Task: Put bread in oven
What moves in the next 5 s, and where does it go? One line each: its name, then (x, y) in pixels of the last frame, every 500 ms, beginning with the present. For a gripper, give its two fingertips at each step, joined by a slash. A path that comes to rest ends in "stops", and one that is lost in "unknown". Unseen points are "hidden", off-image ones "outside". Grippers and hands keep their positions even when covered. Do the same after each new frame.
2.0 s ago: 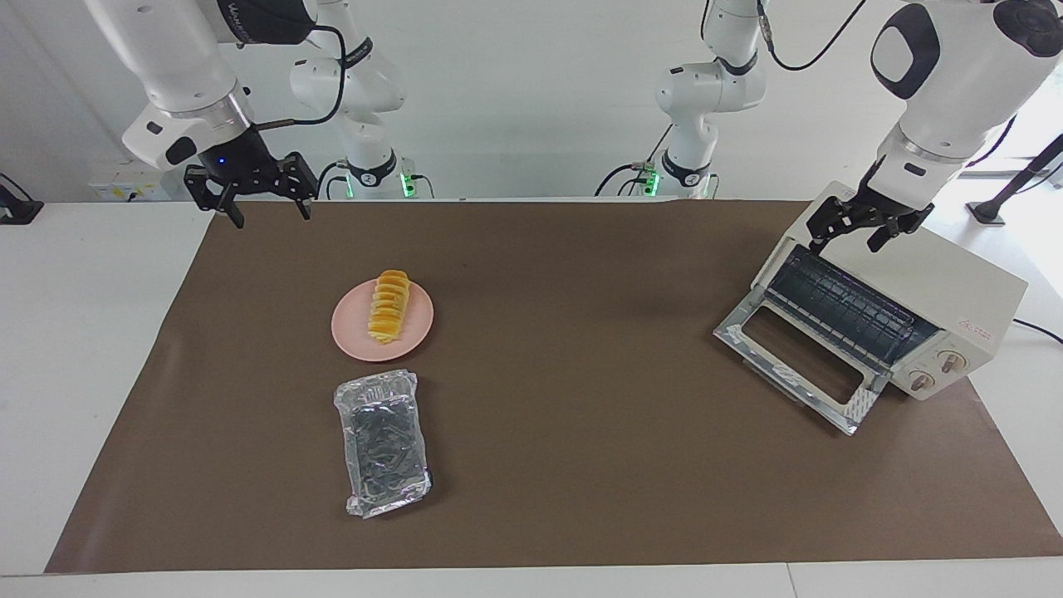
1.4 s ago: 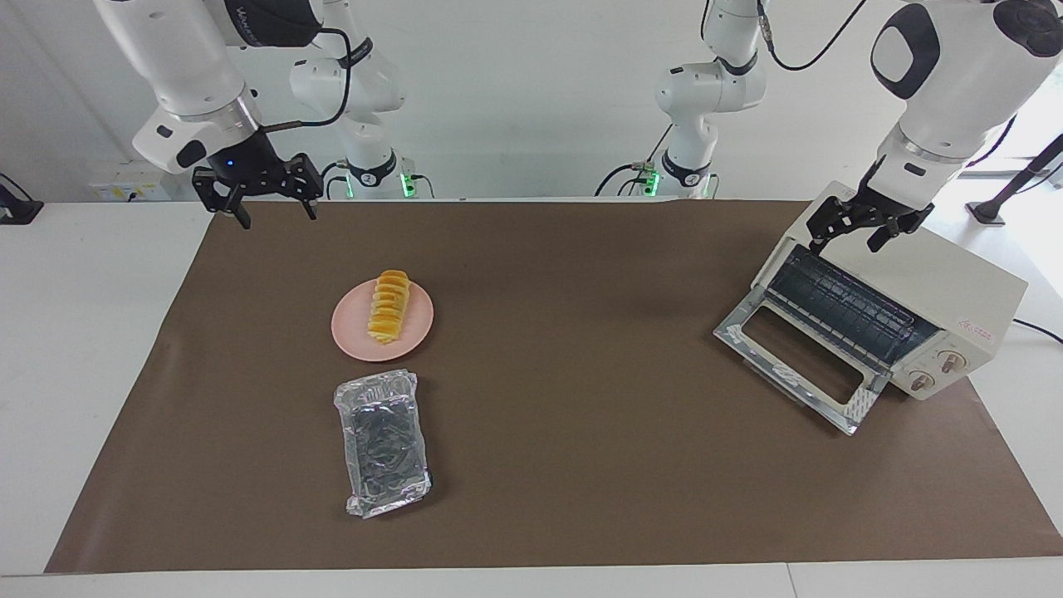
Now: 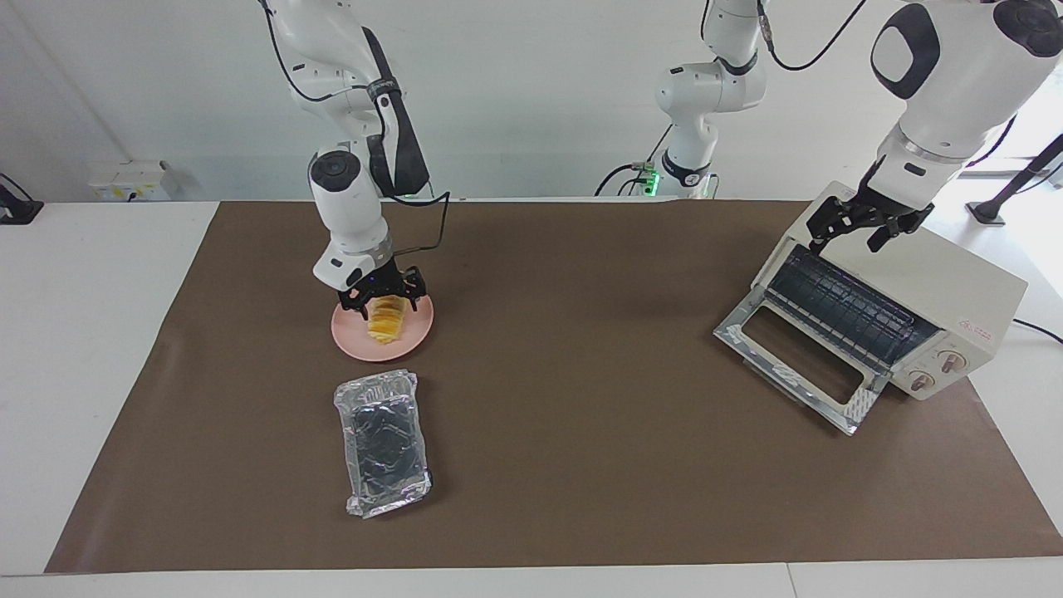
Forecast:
yellow bread loaf: (389, 306) (389, 306) (392, 307) (393, 306) (389, 318) (387, 368) (390, 426) (393, 437) stops
robot's right gripper: (366, 317)/(411, 309) (369, 319)/(413, 311) (375, 324)/(406, 319) (385, 324)/(393, 323) (379, 337)/(385, 336) (371, 396)/(376, 395) (381, 450)/(387, 448) (382, 456)/(395, 452) (351, 454)/(401, 435) (317, 468)/(363, 450) (338, 468)/(354, 461)

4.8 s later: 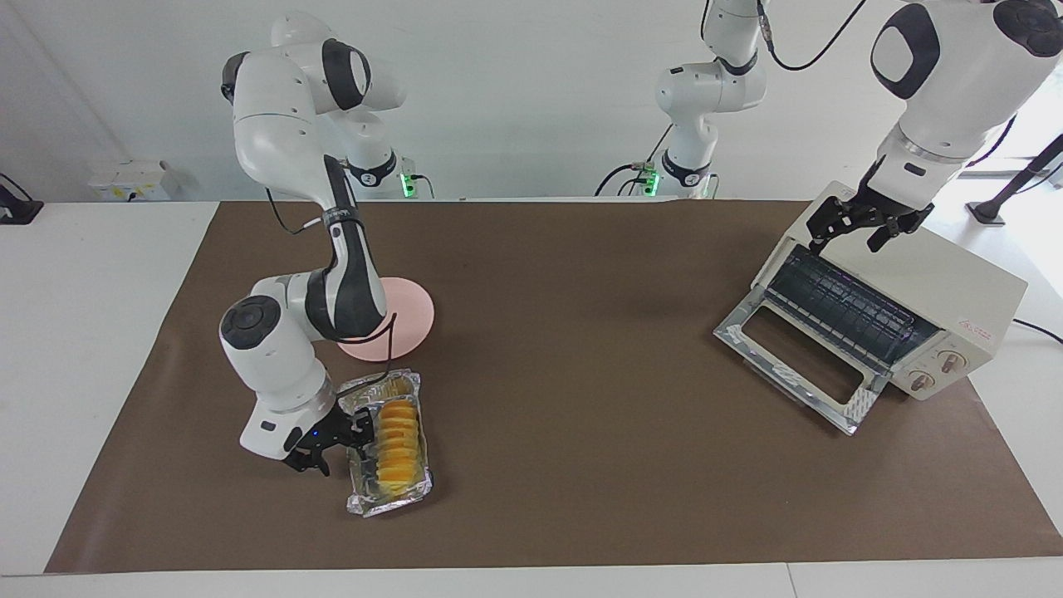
yellow bread loaf: (397, 444) (391, 445) (397, 429) (534, 373) (592, 351) (621, 347) stops
aluminium foil tray: (382, 442) (380, 442) (388, 426) (531, 367) (590, 345) (618, 340) stops
robot's left gripper: (818, 250)/(872, 246) (818, 250)/(872, 246) (818, 250)/(872, 246) (818, 250)/(872, 246) (818, 250)/(872, 246) (818, 250)/(872, 246) (817, 250)/(871, 246) (773, 251)/(830, 251) (680, 266)/(734, 264) (596, 299)/(645, 294) (579, 308)/(626, 303)
robot's right gripper: (323, 472)/(361, 456) (347, 464)/(348, 464) (366, 437)/(367, 436) (488, 383)/(489, 383) (575, 359)/(575, 359) (583, 354)/(584, 354) (568, 346)/(596, 343) (469, 333)/(521, 331) (352, 336)/(410, 325) (283, 293)/(345, 279) (229, 219)/(294, 209)

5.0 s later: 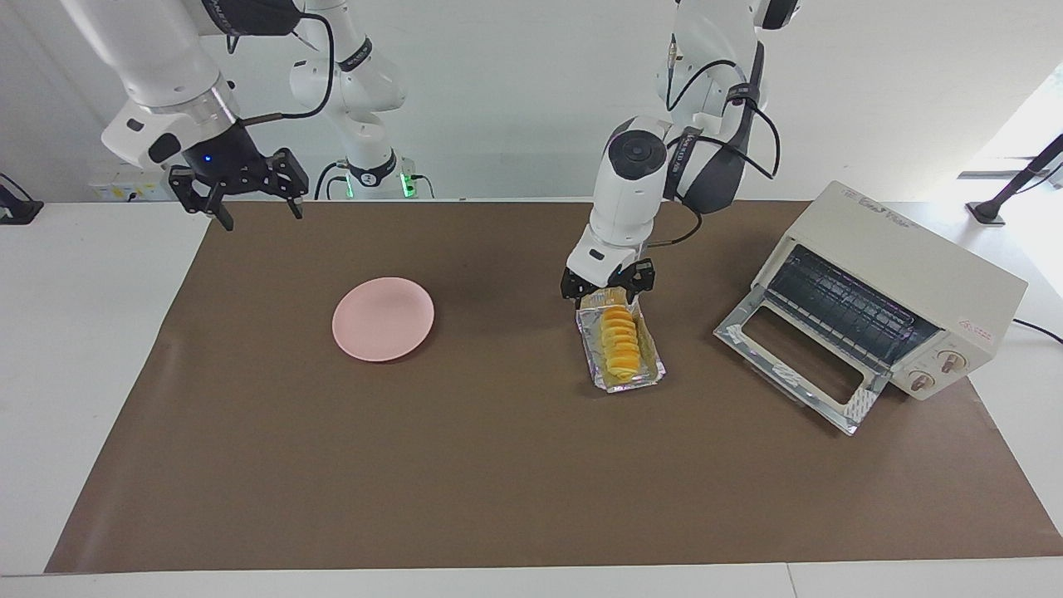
yellow bread loaf: (620, 341) (620, 341) (620, 341) (619, 341) (618, 342) (633, 345) (738, 360) (812, 352) (836, 347) (857, 344) (858, 343)
aluminium foil tray: (618, 336) (618, 336) (618, 336) (618, 336) (616, 337) (629, 340) (735, 354) (810, 349) (834, 345) (855, 342) (858, 341)
robot's left gripper: (579, 309)/(626, 304) (563, 327)/(607, 322) (563, 335)/(605, 330) (576, 340)/(594, 338) (585, 340)/(586, 340) (605, 340)/(606, 340) (699, 358)/(700, 357) (789, 362)/(790, 362) (815, 361)/(815, 360) (832, 357)/(832, 357) (831, 353)/(832, 352)

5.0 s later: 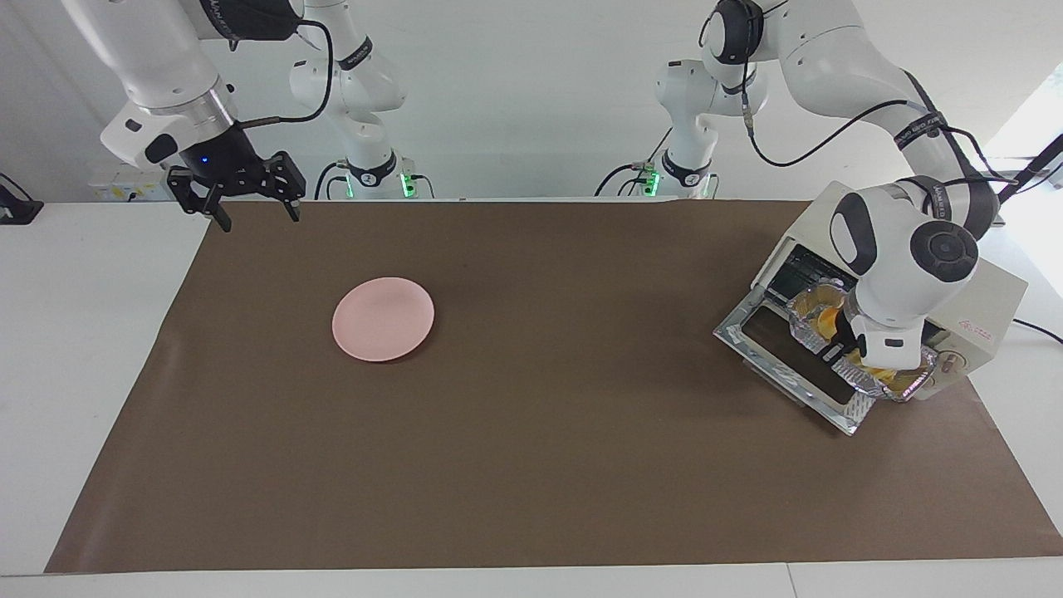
yellow bread loaf: (859, 344) (843, 330) (837, 319) (841, 315) (844, 313) stops
aluminium foil tray: (859, 342) (841, 329) (836, 319) (839, 317) (842, 314) stops
robot's left gripper: (832, 353)/(832, 353) (816, 341)/(816, 341) (813, 328)/(813, 328) (819, 325)/(820, 325) (821, 322)/(822, 321) (828, 320)/(829, 319) (826, 324)/(837, 313) (812, 335)/(844, 304) (813, 335)/(846, 304) (810, 336)/(845, 306) (838, 307)/(881, 282)

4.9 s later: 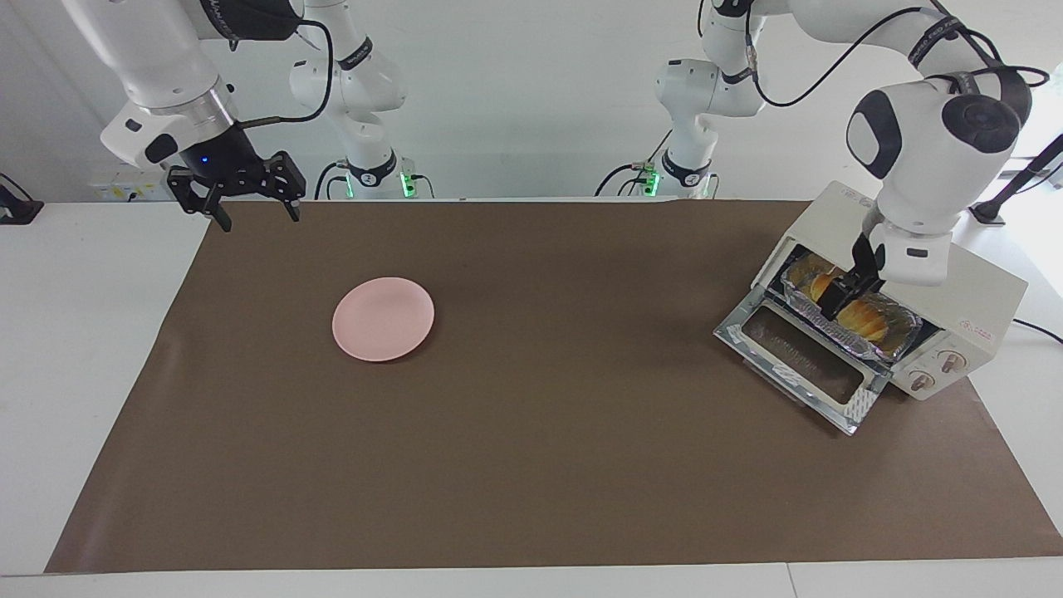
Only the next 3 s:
robot's left gripper: (831, 315)/(872, 289) (856, 272)/(902, 251) (850, 270)/(895, 250) (835, 263)/(883, 248) (814, 257)/(864, 246) (797, 246)/(850, 238) (795, 247)/(848, 239)

